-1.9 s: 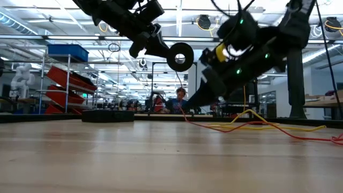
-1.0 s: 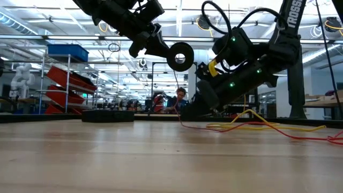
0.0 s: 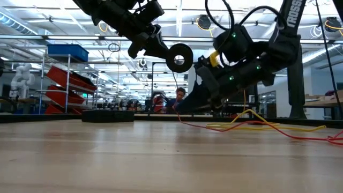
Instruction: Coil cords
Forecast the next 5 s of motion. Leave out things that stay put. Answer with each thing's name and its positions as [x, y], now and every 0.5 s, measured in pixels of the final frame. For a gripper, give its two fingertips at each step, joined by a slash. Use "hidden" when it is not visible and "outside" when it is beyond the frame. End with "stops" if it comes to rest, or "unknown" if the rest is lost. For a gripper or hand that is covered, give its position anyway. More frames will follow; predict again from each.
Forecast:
black spool: [180, 58] [179, 59] [177, 62] [169, 72] [177, 76] [191, 64] [197, 53] [200, 47] [200, 34] [197, 20] [182, 22]
red cord: [255, 124] [255, 124] [257, 124] [268, 123] [271, 123] [264, 123] [258, 122] [256, 121] [244, 117] [231, 113] [223, 108]
robot's left gripper: [174, 58]/[174, 59] [174, 58]/[174, 58] [173, 59]/[173, 59] [163, 70]/[163, 70] [168, 71]/[168, 71] [186, 59]/[186, 59] [195, 59]/[195, 59] [197, 57]/[197, 57] [201, 54]/[201, 54] [190, 30]/[190, 30] [178, 30]/[178, 30]
robot's right gripper: [178, 110]/[180, 113] [176, 117]/[179, 119] [180, 122]/[181, 122] [191, 94]/[191, 94] [188, 61]/[188, 61] [185, 63]/[185, 63] [185, 56]/[185, 56] [189, 62]/[189, 62] [194, 70]/[194, 70] [192, 76]/[193, 76] [186, 76]/[186, 76]

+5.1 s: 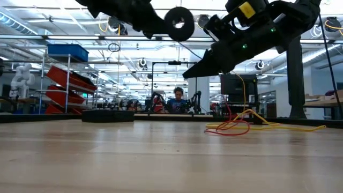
black spool: [179, 24] [160, 40] [158, 41] [149, 49] [146, 59] [152, 83] [157, 74] [159, 73] [167, 82] [189, 76] [201, 56]
red cord: [222, 107] [219, 108] [214, 108] [210, 109] [202, 109] [191, 107] [191, 108] [191, 108] [190, 107] [189, 102] [198, 95]
robot's left gripper: [174, 31]/[174, 31] [156, 46]/[156, 46] [154, 47]/[154, 47] [147, 53]/[146, 53] [141, 56]/[141, 56] [148, 90]/[148, 90] [160, 84]/[160, 84] [149, 76]/[149, 76] [158, 83]/[158, 83] [185, 72]/[185, 72] [193, 57]/[193, 57]
robot's right gripper: [185, 76]/[185, 76] [185, 73]/[185, 74] [192, 86]/[192, 86] [195, 89]/[195, 89] [194, 88]/[194, 88] [187, 75]/[187, 75] [197, 90]/[197, 90] [203, 92]/[203, 92] [196, 69]/[196, 69] [190, 53]/[190, 53] [191, 60]/[191, 60]

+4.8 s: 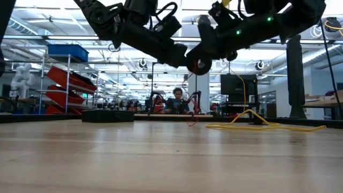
black spool: [199, 62] [204, 46] [205, 33] [200, 14] [196, 4] [195, 6] [195, 7] [195, 8] [195, 8] [190, 18] [175, 43]
red cord: [193, 95] [206, 95] [204, 91] [201, 82] [192, 80] [189, 86] [189, 87] [189, 87] [189, 87] [192, 89] [196, 92]
robot's left gripper: [191, 63]/[192, 63] [197, 50]/[198, 50] [199, 40]/[199, 40] [195, 23]/[195, 23] [191, 8]/[191, 7] [190, 14]/[190, 14] [190, 15]/[190, 15] [190, 15]/[190, 15] [190, 17]/[190, 16] [187, 25]/[187, 24] [169, 51]/[169, 51]
robot's right gripper: [189, 56]/[189, 56] [193, 56]/[193, 56] [192, 52]/[192, 52] [191, 53]/[192, 52] [189, 57]/[189, 57] [197, 69]/[198, 68] [195, 72]/[196, 72] [188, 72]/[189, 73] [183, 75]/[184, 76] [188, 90]/[188, 90] [200, 96]/[200, 96]

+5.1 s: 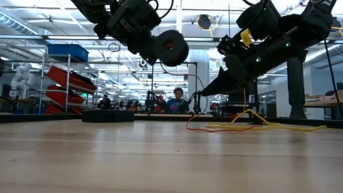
black spool: [171, 48] [169, 62] [166, 73] [178, 79] [191, 76] [201, 65] [208, 54] [214, 45] [208, 34] [200, 19] [187, 16]
red cord: [197, 93] [203, 96] [205, 98] [204, 101] [202, 100] [202, 94] [203, 86] [206, 81] [205, 75] [206, 68] [203, 64]
robot's left gripper: [166, 55]/[166, 55] [164, 72]/[164, 71] [158, 76]/[158, 76] [171, 81]/[171, 81] [184, 74]/[184, 74] [196, 65]/[196, 65] [202, 55]/[202, 55] [207, 47]/[207, 47] [203, 41]/[203, 41] [194, 23]/[194, 22] [190, 17]/[190, 17]
robot's right gripper: [203, 94]/[203, 94] [209, 81]/[209, 81] [213, 75]/[213, 75] [209, 69]/[209, 69] [203, 57]/[203, 57] [196, 65]/[196, 65] [199, 65]/[199, 65] [205, 62]/[205, 62] [206, 63]/[206, 63] [202, 76]/[203, 75] [202, 80]/[202, 80]

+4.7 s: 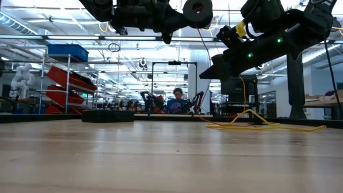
black spool: [198, 12] [180, 18] [162, 25] [149, 51] [156, 67] [176, 76] [193, 82] [201, 71] [207, 60] [210, 47] [209, 42]
red cord: [207, 64] [200, 64] [192, 64] [187, 72] [188, 79] [195, 84] [201, 88] [208, 84] [214, 77] [218, 67] [219, 61]
robot's left gripper: [193, 20]/[193, 20] [180, 22]/[180, 21] [159, 33]/[159, 33] [143, 54]/[143, 54] [143, 86]/[143, 86] [163, 93]/[163, 93] [186, 79]/[187, 79] [196, 67]/[196, 67] [200, 65]/[200, 66] [207, 57]/[207, 57] [204, 46]/[204, 46]
robot's right gripper: [202, 77]/[202, 76] [200, 81]/[201, 81] [196, 81]/[196, 80] [197, 81]/[197, 81] [196, 78]/[196, 78] [194, 74]/[194, 74] [186, 57]/[186, 57] [192, 58]/[192, 58] [199, 65]/[199, 65] [208, 67]/[208, 67] [212, 72]/[212, 72]

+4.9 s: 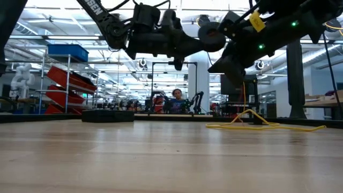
black spool: [212, 37] [197, 60] [182, 82] [184, 82] [191, 75] [197, 68] [204, 56] [210, 44] [215, 32] [219, 24] [221, 22]
red cord: [220, 58] [211, 72] [203, 85] [202, 80] [203, 71] [205, 62] [210, 54] [215, 47] [218, 39] [219, 32] [219, 28]
robot's left gripper: [207, 45]/[207, 45] [189, 60]/[189, 60] [175, 84]/[174, 84] [174, 95]/[174, 95] [178, 88]/[178, 88] [190, 68]/[191, 68] [196, 60]/[196, 60] [202, 47]/[203, 47] [210, 37]/[210, 37] [211, 25]/[212, 25] [216, 33]/[216, 33]
robot's right gripper: [211, 70]/[211, 70] [213, 78]/[213, 78] [212, 85]/[212, 85] [209, 93]/[209, 93] [205, 68]/[205, 68] [198, 47]/[198, 47] [196, 53]/[196, 53] [195, 55]/[195, 55] [198, 59]/[198, 59] [198, 55]/[198, 55] [197, 66]/[197, 66]

